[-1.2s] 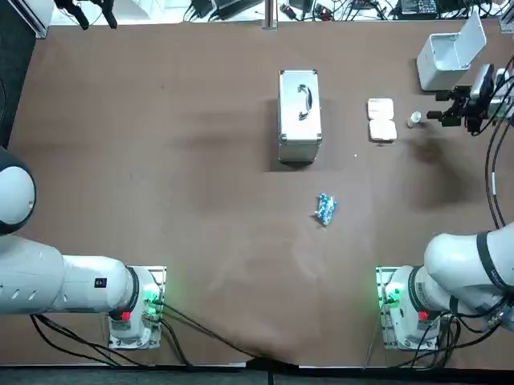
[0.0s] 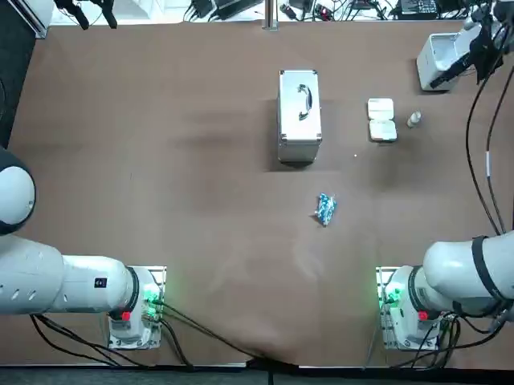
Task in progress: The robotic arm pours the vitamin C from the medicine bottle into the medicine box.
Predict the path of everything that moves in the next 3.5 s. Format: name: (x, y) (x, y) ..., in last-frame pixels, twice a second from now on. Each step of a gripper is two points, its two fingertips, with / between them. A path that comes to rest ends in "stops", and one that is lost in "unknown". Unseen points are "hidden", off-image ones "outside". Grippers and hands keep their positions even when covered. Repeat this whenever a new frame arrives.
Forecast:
right gripper: (431, 86)/(444, 77) (426, 77)/(444, 71) (428, 68)/(450, 65) (434, 51)/(459, 51) (438, 34)/(466, 35) (436, 31)/(465, 33) (437, 30)/(466, 31) (442, 24)/(471, 24)

